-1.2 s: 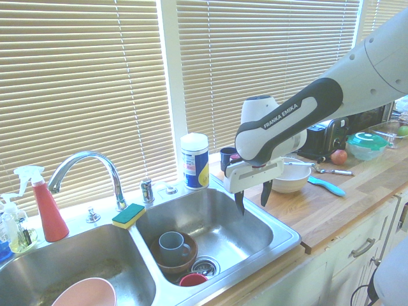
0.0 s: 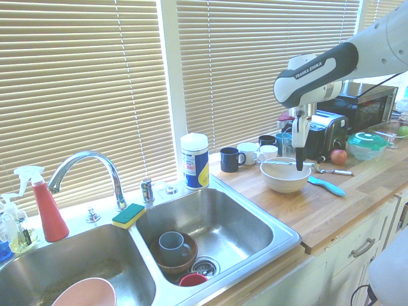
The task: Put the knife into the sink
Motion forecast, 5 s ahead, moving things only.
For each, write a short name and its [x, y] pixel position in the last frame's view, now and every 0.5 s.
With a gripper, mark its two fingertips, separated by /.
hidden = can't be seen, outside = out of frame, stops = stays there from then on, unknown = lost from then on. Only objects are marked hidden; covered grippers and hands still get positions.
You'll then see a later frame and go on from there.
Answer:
silver table knife: [286, 163] [286, 163] [286, 163] [286, 163] [286, 164] [286, 164] [286, 162] [276, 143] [239, 166] [225, 201] [216, 233]
robot gripper: [300, 171]/[303, 161] [298, 173]/[301, 162] [296, 174]/[299, 164] [295, 173]/[299, 163] [296, 172]/[299, 164] [298, 171]/[300, 166] [298, 169]/[300, 165] [284, 153]/[288, 150] [240, 175]/[246, 173] [226, 210]/[232, 207] [217, 242]/[223, 238]

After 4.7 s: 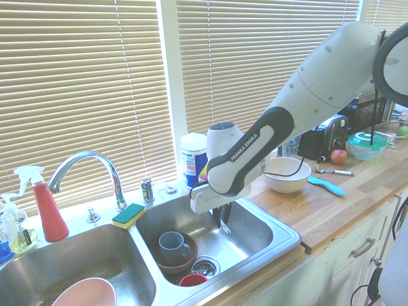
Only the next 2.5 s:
silver table knife: [218, 219] [214, 245] [211, 251] [207, 256] [205, 259] [205, 259]
robot gripper: [219, 228]/[226, 225] [215, 253]/[221, 250] [212, 260]/[218, 257] [209, 266]/[215, 263] [208, 269]/[214, 266] [207, 269]/[214, 265]

